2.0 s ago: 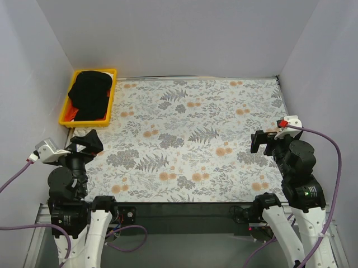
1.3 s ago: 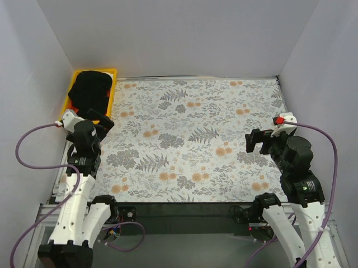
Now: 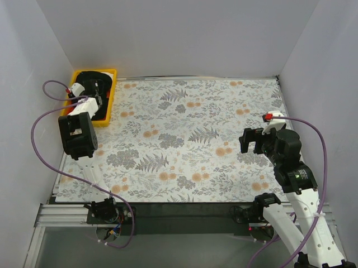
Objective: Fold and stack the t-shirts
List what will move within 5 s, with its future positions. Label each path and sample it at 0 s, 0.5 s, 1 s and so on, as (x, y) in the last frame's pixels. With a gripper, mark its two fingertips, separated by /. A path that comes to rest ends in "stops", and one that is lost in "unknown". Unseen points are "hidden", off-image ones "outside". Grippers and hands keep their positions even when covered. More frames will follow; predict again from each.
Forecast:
black t-shirt: (91, 94) (87, 90) (112, 83) (201, 89) (199, 152) (196, 152) (196, 152) (196, 152) (196, 152) (194, 153) (191, 154)
robot's left gripper: (93, 109)/(95, 107) (83, 88)/(84, 86) (115, 58)/(117, 56) (172, 44)/(174, 44) (147, 136)/(152, 134) (134, 149)/(149, 142) (145, 155)/(160, 151) (158, 163)/(176, 163) (161, 164)/(178, 164) (167, 159)/(169, 159) (149, 134)/(151, 134)
robot's right gripper: (240, 137)/(262, 133) (241, 136)/(263, 132) (241, 134)/(263, 129) (246, 128)/(270, 123) (242, 138)/(264, 136) (228, 152)/(246, 153) (227, 154)/(243, 157) (225, 155)/(240, 158) (229, 156)/(240, 158) (238, 158)/(239, 158) (255, 156)/(255, 156)

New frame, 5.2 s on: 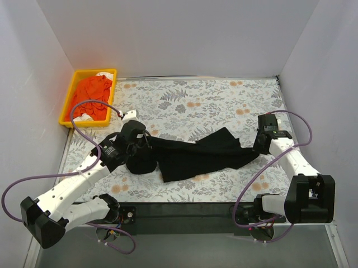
black t-shirt: (189, 155) (189, 134) (197, 123) (204, 118) (196, 128) (194, 128) stops
robot's left gripper: (147, 142)/(150, 142) (143, 109)/(146, 109) (132, 102)/(134, 102) (131, 93)/(134, 93) (135, 105)/(144, 102) (118, 135)/(133, 125) (116, 168)/(128, 156) (122, 166)/(126, 163) (123, 163)/(124, 161) (127, 157)/(128, 156) (127, 151)/(129, 150)
robot's right gripper: (259, 151)/(260, 151) (264, 124)/(265, 124) (282, 103)/(283, 103) (308, 68)/(309, 68) (254, 85)/(267, 84) (238, 127)/(253, 129) (234, 161)/(246, 163) (233, 164)/(244, 167) (231, 150)/(241, 153) (227, 129)/(236, 131) (234, 153)/(243, 154)

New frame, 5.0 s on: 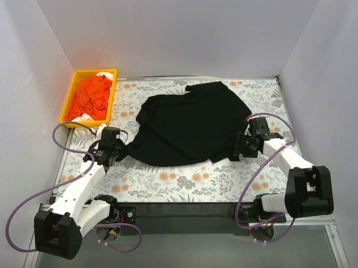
black t-shirt: (194, 127) (194, 127) (195, 121) (196, 123) (196, 128) (196, 131) (198, 124) (199, 121) (198, 123) (197, 125) (196, 126)
robot's left gripper: (127, 151)/(129, 150) (127, 151)/(129, 149) (126, 136)/(128, 134) (119, 122)/(120, 120) (120, 161)/(122, 160) (120, 158)/(122, 157) (121, 156)/(123, 154) (125, 148)/(126, 147) (124, 164)/(125, 162) (120, 175)/(127, 162) (122, 175)/(128, 164)
robot's right gripper: (234, 154)/(243, 155) (232, 157)/(239, 158) (245, 147)/(246, 147) (274, 119)/(275, 119) (245, 165)/(254, 167) (235, 151)/(242, 153) (237, 139)/(243, 141) (246, 131)/(253, 134) (245, 149)/(253, 151) (244, 151)/(253, 154) (244, 152)/(254, 154)

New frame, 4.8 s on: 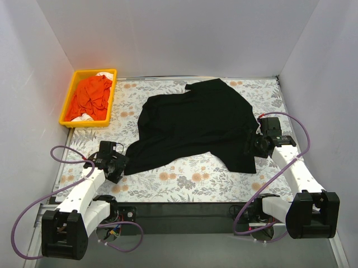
robot's left gripper: (121, 176)/(128, 163) (129, 170)/(131, 166) (131, 159)/(132, 157) (133, 156)/(134, 154) (133, 152)/(134, 150) (133, 153)/(135, 150) (129, 160)/(139, 146) (132, 158)/(138, 148) (135, 154)/(136, 152) (131, 154)/(133, 153) (130, 154)/(131, 152)
robot's right gripper: (245, 152)/(254, 154) (241, 153)/(251, 154) (211, 156)/(218, 154) (158, 162)/(164, 155) (141, 165)/(146, 157) (142, 158)/(143, 157) (142, 158)/(142, 157) (142, 158)/(142, 158) (141, 159)/(146, 153) (193, 142)/(212, 137) (245, 151)/(257, 154)

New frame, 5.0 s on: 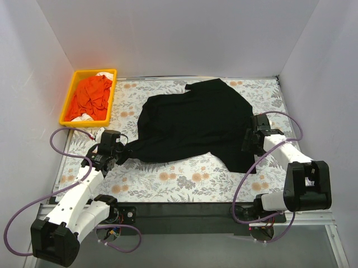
black t-shirt: (198, 125) (198, 125) (199, 119) (192, 105) (188, 117) (189, 142) (190, 154) (191, 148) (191, 149) (189, 149) (188, 151)
robot's left gripper: (130, 154)/(131, 152) (129, 154)/(131, 153) (127, 152)/(128, 150) (101, 81)/(103, 79) (33, 74)/(34, 73) (91, 48)/(93, 47) (129, 105)/(131, 104) (133, 99)/(134, 98) (130, 99)/(131, 98) (128, 99)/(130, 98) (128, 111)/(130, 110)
robot's right gripper: (246, 152)/(257, 154) (247, 155)/(255, 157) (251, 159)/(251, 159) (298, 84)/(299, 84) outside (312, 53)/(313, 53) (258, 99)/(259, 99) (252, 100)/(253, 100) (250, 110)/(251, 111) (247, 120)/(247, 120) (244, 138)/(245, 138)

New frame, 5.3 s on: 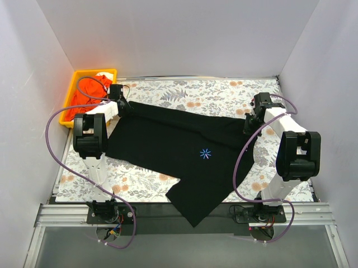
robot's left gripper: (127, 113)/(129, 112) (119, 110)/(129, 104) (126, 99)/(133, 95) (131, 108)/(135, 106) (126, 112)/(136, 105) (114, 104)/(128, 93) (112, 138)/(127, 126) (118, 150)/(135, 141) stops
robot's right gripper: (242, 138)/(244, 139) (246, 124)/(255, 128) (245, 118)/(252, 122) (253, 122)/(253, 122) (254, 117)/(257, 119) (244, 108)/(257, 113) (236, 122)/(251, 127) (235, 131)/(250, 137) (230, 143)/(242, 147) (229, 142)/(237, 144) (233, 142)/(233, 142)

